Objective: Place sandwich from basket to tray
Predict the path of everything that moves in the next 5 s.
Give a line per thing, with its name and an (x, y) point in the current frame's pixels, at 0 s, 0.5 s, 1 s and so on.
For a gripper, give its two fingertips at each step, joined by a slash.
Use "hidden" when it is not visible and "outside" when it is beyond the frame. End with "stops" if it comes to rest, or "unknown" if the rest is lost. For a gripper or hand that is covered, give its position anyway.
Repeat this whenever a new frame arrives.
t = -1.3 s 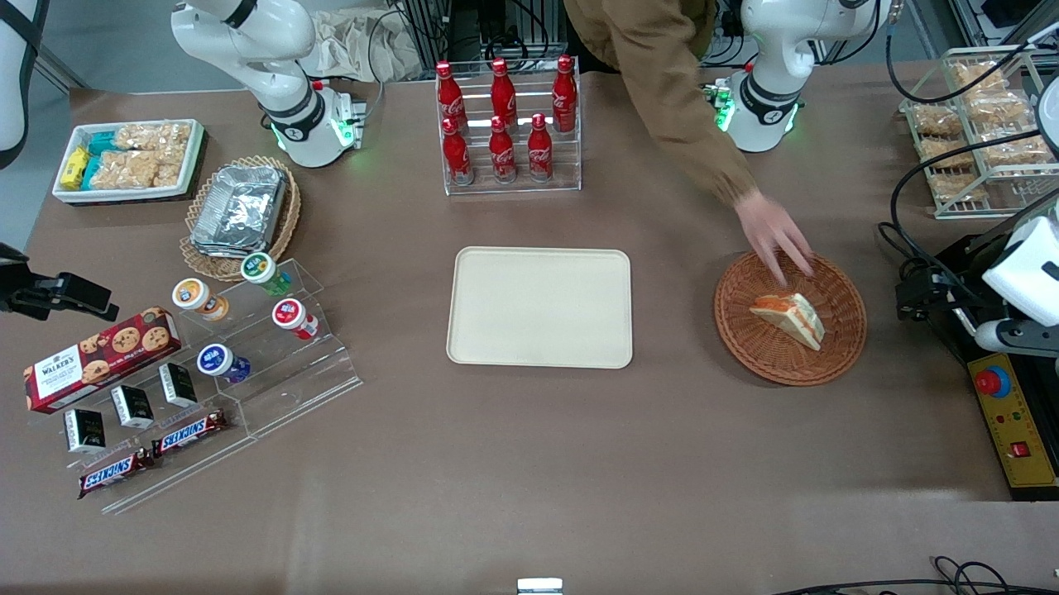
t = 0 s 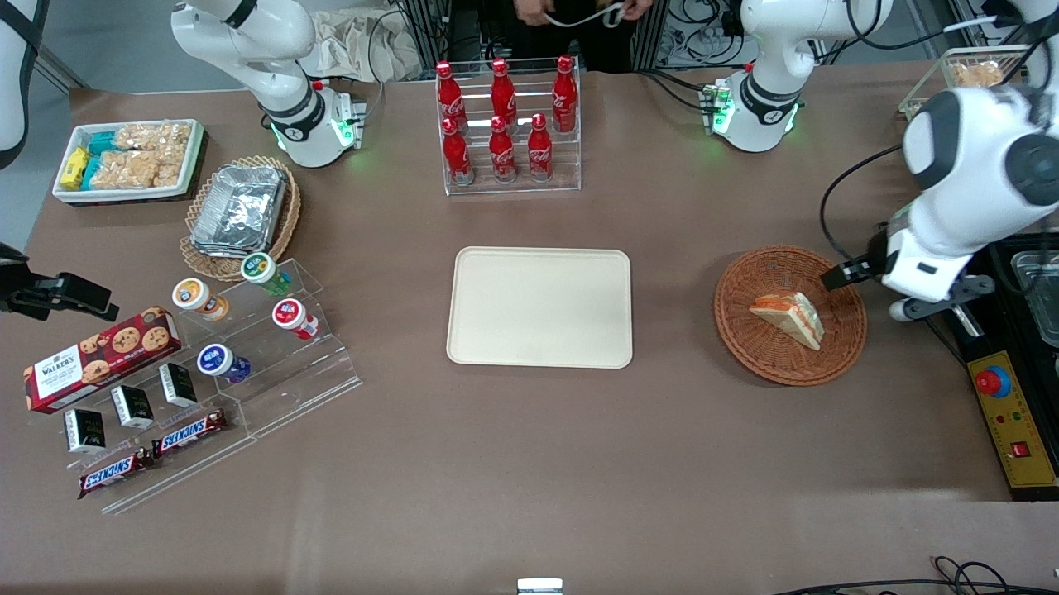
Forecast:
wrapped triangular sandwich: (791, 317) (791, 317) (791, 317) (816, 309) (840, 300) (775, 304) (662, 307) (610, 315) stops
right gripper: (827, 273)/(829, 286) (811, 292)/(805, 306) (794, 311)/(781, 326) (820, 298)/(809, 313) (846, 285)/(836, 301) (780, 293)/(766, 305) (670, 303)/(651, 308) (621, 314)/(600, 315) (654, 318)/(638, 320) (739, 311)/(731, 320) (823, 305)/(823, 319)

